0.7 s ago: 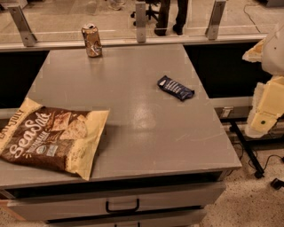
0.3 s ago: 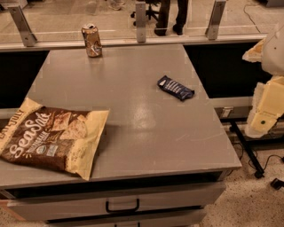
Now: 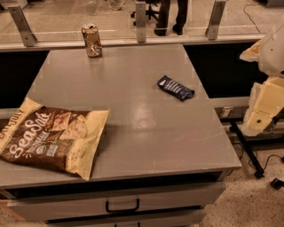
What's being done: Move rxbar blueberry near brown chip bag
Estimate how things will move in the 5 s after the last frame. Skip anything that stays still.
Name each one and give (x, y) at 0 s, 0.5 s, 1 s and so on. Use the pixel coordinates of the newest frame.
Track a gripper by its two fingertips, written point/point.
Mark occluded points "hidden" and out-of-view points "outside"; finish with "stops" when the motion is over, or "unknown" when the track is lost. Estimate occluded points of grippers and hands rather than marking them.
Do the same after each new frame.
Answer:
dark blue rxbar blueberry: (176, 88) (176, 88) (176, 88) (176, 88) (176, 88) (175, 89) (175, 89) (174, 85) (173, 73) (169, 66) (156, 75)
robot gripper with yellow fingers: (247, 133)/(241, 57) (222, 122)/(223, 59) (201, 114)/(209, 62) (185, 110)/(197, 68) (174, 109)/(186, 77) (174, 104)/(183, 79) (174, 99)/(180, 82) (174, 92)/(178, 79) (175, 80)/(178, 67) (172, 74)/(174, 60) (159, 82)/(161, 68)

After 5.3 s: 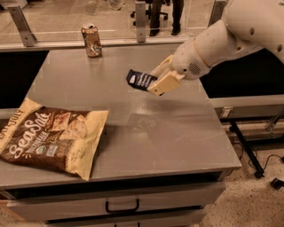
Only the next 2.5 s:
dark blue rxbar blueberry: (146, 82) (135, 99) (126, 116) (126, 127) (127, 131) (127, 131)
robot gripper with yellow fingers: (149, 90)/(150, 76) (139, 107)/(140, 92) (130, 124)/(131, 109) (127, 135)/(128, 112) (135, 136)/(138, 95) (143, 133)/(148, 79)

